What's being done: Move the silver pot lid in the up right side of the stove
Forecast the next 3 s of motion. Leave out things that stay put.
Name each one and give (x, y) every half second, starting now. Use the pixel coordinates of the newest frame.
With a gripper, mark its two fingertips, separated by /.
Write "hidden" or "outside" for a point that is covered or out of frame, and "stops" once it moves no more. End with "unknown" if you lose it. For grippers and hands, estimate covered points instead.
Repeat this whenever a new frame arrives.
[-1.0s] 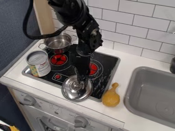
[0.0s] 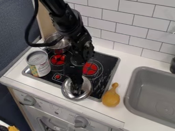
silver pot lid: (77, 88) (77, 87) (76, 89) (83, 73) (103, 59) (109, 61) (110, 63)
black robot gripper: (76, 95)/(78, 84) (77, 93)/(78, 84) (76, 92)/(77, 85) (84, 78)/(85, 71) (103, 63)/(103, 57) (108, 64)/(109, 58) (109, 67)/(111, 59)

